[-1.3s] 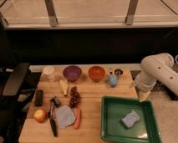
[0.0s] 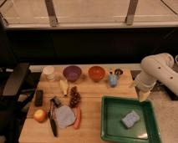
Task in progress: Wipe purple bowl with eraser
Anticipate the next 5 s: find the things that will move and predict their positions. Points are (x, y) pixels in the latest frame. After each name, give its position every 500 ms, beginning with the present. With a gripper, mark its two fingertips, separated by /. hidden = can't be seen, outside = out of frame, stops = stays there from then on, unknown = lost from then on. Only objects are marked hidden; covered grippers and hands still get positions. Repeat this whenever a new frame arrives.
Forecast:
robot's right gripper: (140, 102)/(129, 89) (140, 102)/(129, 89) (137, 99)/(125, 88) (120, 95)/(106, 87) (100, 96)/(85, 91) (100, 96)/(85, 91) (93, 94)/(78, 90) (75, 91)/(59, 88) (57, 90)/(40, 89) (57, 90)/(41, 89) (52, 91)/(36, 91)

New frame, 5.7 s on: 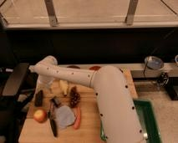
black eraser: (39, 98) (39, 98) (43, 96) (47, 93) (53, 89) (63, 79) (64, 78) (71, 74) (74, 72) (71, 72) (72, 75)
robot's right gripper: (51, 94)/(35, 95) (48, 97)/(33, 98) (44, 100)/(36, 100) (44, 98)/(42, 98) (53, 89)/(52, 89) (63, 78)/(62, 78) (64, 77)/(63, 77) (74, 74)/(73, 73) (74, 72)/(74, 71) (70, 71)/(69, 71) (72, 76)/(71, 76)

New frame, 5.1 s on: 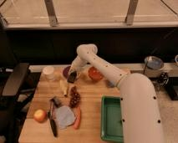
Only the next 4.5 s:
black eraser: (72, 77) (76, 72) (70, 71) (69, 74) (72, 75) (74, 70) (66, 73) (69, 76) (76, 74) (71, 71)
robot's right gripper: (72, 77)/(72, 76) (76, 73)/(75, 72) (70, 70)/(69, 70) (67, 75)/(66, 75) (75, 75)/(74, 75) (74, 71)/(73, 70) (64, 73)/(63, 73) (69, 77)/(68, 77) (77, 73)/(76, 73) (68, 72)/(67, 72)

